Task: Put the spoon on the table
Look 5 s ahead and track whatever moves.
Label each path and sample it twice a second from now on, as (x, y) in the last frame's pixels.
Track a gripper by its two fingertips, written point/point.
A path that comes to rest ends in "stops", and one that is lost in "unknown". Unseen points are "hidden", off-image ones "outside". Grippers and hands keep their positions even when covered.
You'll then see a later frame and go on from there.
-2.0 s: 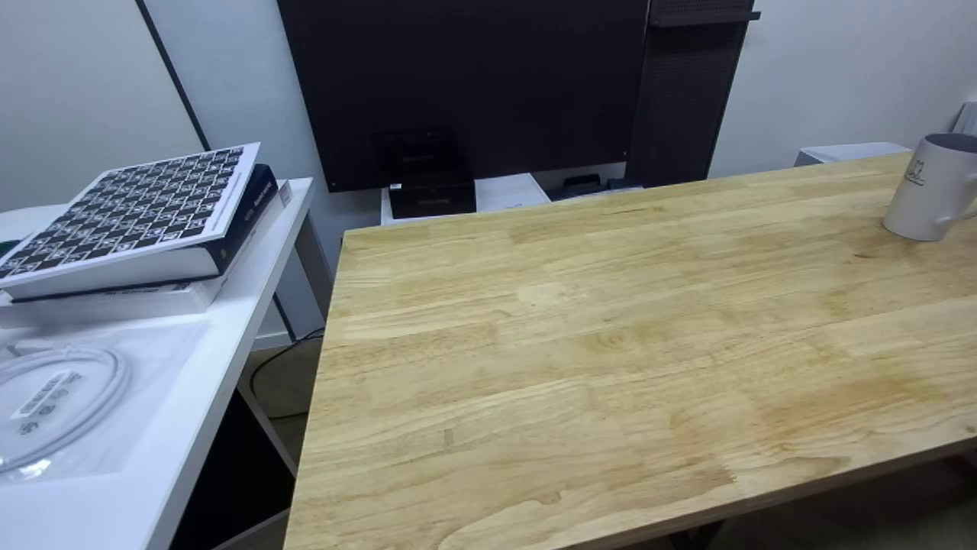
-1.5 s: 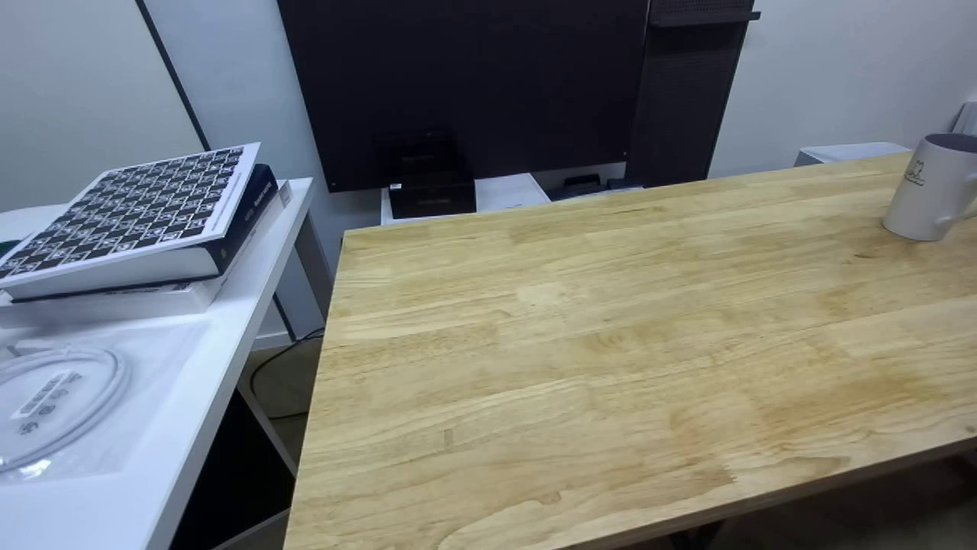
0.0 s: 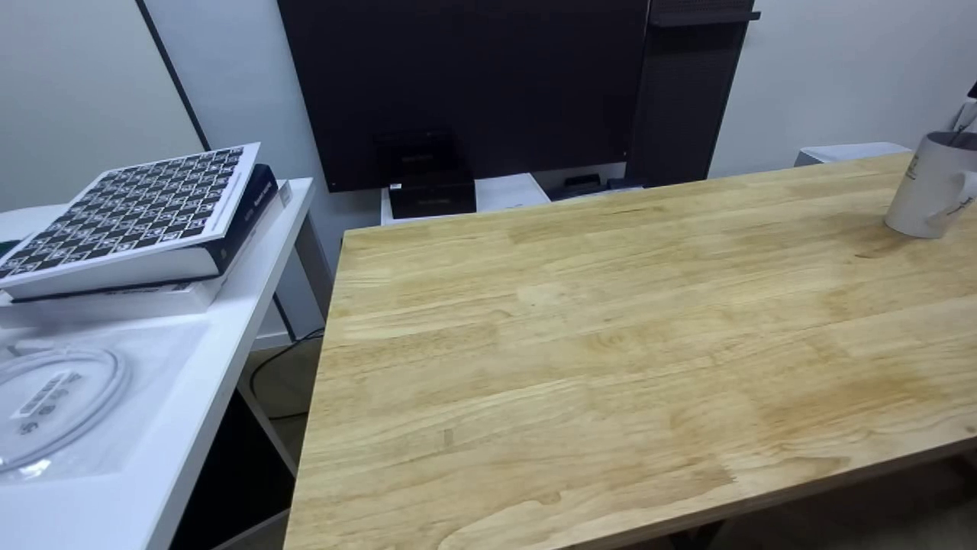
metal spoon with white handle: (951, 144) (961, 133) (963, 70) (922, 51) (856, 79) (827, 113) (872, 139) (917, 178) (949, 223) (957, 282) (961, 303)
black robot gripper: (974, 98)/(969, 93) outside outside outside outside (872, 61)/(864, 54) (925, 97)/(916, 89) (967, 138)/(961, 130) outside outside outside

